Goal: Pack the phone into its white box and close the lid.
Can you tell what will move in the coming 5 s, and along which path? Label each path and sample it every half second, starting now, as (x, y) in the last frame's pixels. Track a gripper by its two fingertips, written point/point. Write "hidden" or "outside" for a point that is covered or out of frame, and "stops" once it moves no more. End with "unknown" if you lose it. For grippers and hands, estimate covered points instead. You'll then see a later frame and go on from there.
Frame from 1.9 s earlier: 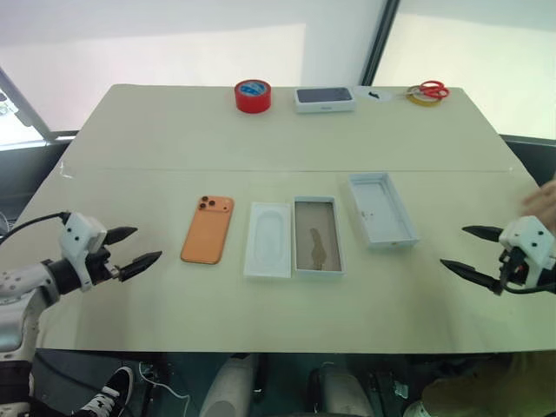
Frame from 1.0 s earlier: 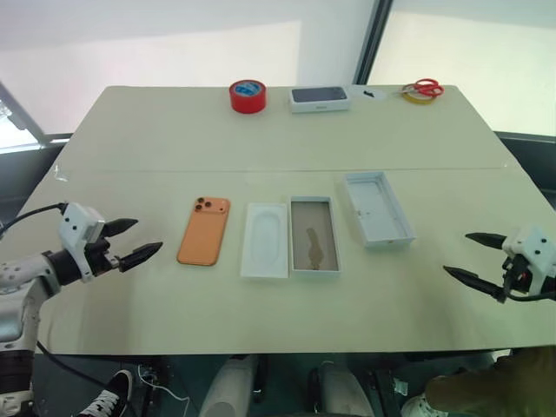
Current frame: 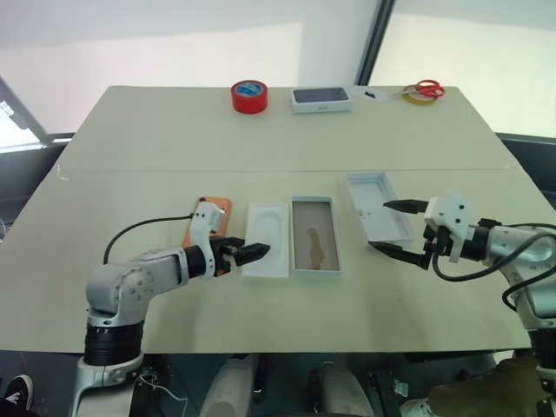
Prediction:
white insert tray: (267, 240) (273, 240) (278, 238) (273, 221) (270, 196) (282, 203) (297, 216) (299, 221) (296, 223) (293, 224) (289, 225)
white box base with brown interior: (315, 236) (319, 237) (326, 238) (329, 237) (312, 229) (302, 226) (301, 226) (299, 226) (296, 227) (293, 227) (290, 228)
left gripper: (246, 242)/(271, 247) (263, 241)/(271, 239) (261, 241)/(266, 240) (254, 227)/(258, 224) (251, 206)/(255, 203) (263, 210)/(267, 208) (276, 220)/(282, 219) (264, 215)/(276, 218) (231, 211)/(249, 221) (214, 205)/(232, 214) (195, 200)/(211, 204)
right gripper: (382, 204)/(367, 242) (384, 203)/(367, 241) (357, 234)/(349, 275) (328, 257)/(326, 279) (306, 259)/(304, 268) (314, 247)/(311, 261) (341, 226)/(336, 255) (327, 209)/(323, 226) (303, 205)/(302, 208) (292, 209)/(292, 212) (281, 210)/(281, 213)

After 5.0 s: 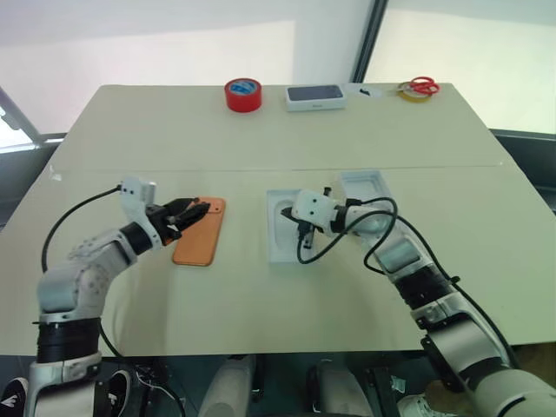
orange phone: (199, 231) (197, 232) (198, 233) (202, 231) (207, 223) (203, 218) (206, 218) (210, 212) (224, 206) (239, 199) (252, 204)
white insert tray: (289, 225) (287, 225) (286, 225) (286, 225) (285, 225) (291, 224) (287, 224) (287, 224) (277, 222) (264, 219) (259, 219)
white box base with brown interior: (290, 228) (288, 228) (286, 228) (286, 228) (285, 228) (291, 227) (287, 227) (287, 227) (277, 224) (264, 221) (259, 221)
left gripper: (195, 200)/(211, 204) (186, 218)/(199, 219) (184, 234)/(193, 231) (198, 234)/(206, 232) (202, 232)/(208, 229) (200, 227)/(204, 224) (204, 227)/(208, 225) (208, 222)/(212, 219) (221, 215)/(225, 212) (236, 209)/(240, 206) (248, 214)/(253, 210)
right gripper: (281, 210)/(281, 213) (244, 221)/(244, 224) (215, 229)/(215, 233) (220, 228)/(220, 232) (222, 228)/(222, 231) (229, 215)/(228, 231) (270, 235)/(271, 261) (282, 251)/(283, 267) (277, 247)/(277, 268) (266, 240)/(265, 268) (302, 219)/(297, 246)

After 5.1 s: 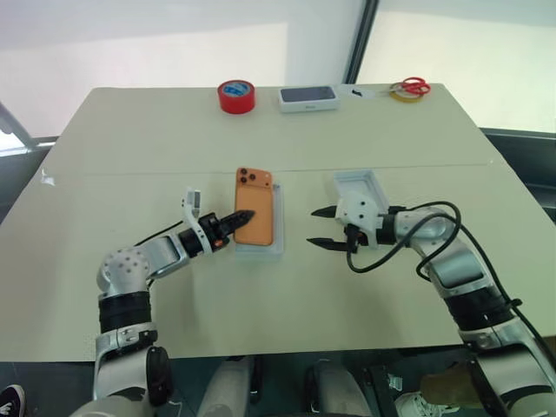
orange phone: (255, 206) (265, 217) (267, 217) (286, 217) (314, 221) (317, 223) (314, 222) (312, 222) stops
white insert tray: (259, 219) (265, 219) (267, 219) (287, 218) (314, 222) (318, 224) (314, 222) (312, 222) stops
white box base with brown interior: (259, 222) (265, 222) (267, 222) (287, 221) (314, 224) (318, 227) (314, 225) (313, 225) stops
white box lid with phone picture: (367, 208) (373, 210) (374, 210) (379, 211) (385, 214) (383, 211) (378, 208) (377, 207) (372, 207) (347, 155) (272, 178)
left gripper: (250, 215)/(255, 212) (242, 208)/(253, 202) (225, 216)/(228, 215) (261, 229)/(264, 228) (289, 228)/(292, 228) (279, 224)/(295, 234) (252, 214)/(265, 239) (240, 224)/(248, 254) (236, 228)/(244, 258) (242, 229)/(244, 232) (248, 221)/(250, 222)
right gripper: (311, 214)/(306, 240) (310, 215)/(304, 241) (304, 222)/(302, 224) (309, 219)/(308, 222) (339, 230)/(338, 233) (354, 209)/(343, 234) (366, 212)/(346, 226) (363, 225)/(344, 236) (355, 222)/(351, 226) (341, 178)/(337, 181) (272, 206)/(268, 203)

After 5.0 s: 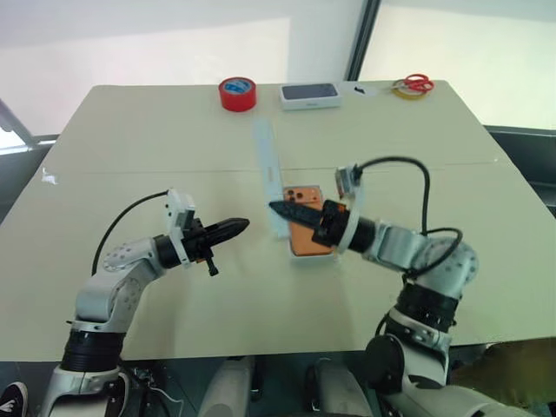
white box base with brown interior: (309, 225) (311, 225) (311, 224) (312, 223) (315, 223) (320, 223) (323, 223) (326, 223) (324, 224) stops
white box lid with phone picture: (272, 178) (269, 215) (284, 221) (298, 228) (300, 227) (318, 217) (322, 217) (326, 220) (324, 222) stops
left gripper: (248, 221)/(250, 222) (263, 235)/(265, 236) (278, 233)/(280, 234) (294, 230)/(295, 232) (275, 248)/(277, 250) (290, 226)/(292, 228) (296, 222)/(298, 224) (300, 221)/(301, 222) (309, 218)/(314, 223) (267, 208)/(285, 229) (198, 201)/(220, 226)
right gripper: (272, 206)/(268, 203) (268, 229)/(265, 228) (303, 220)/(295, 221) (342, 208)/(329, 213) (333, 208)/(330, 209) (341, 212)/(340, 215) (350, 201)/(348, 204) (358, 190)/(356, 192) (341, 203)/(336, 210) (354, 201)/(338, 225) (393, 207)/(375, 241)

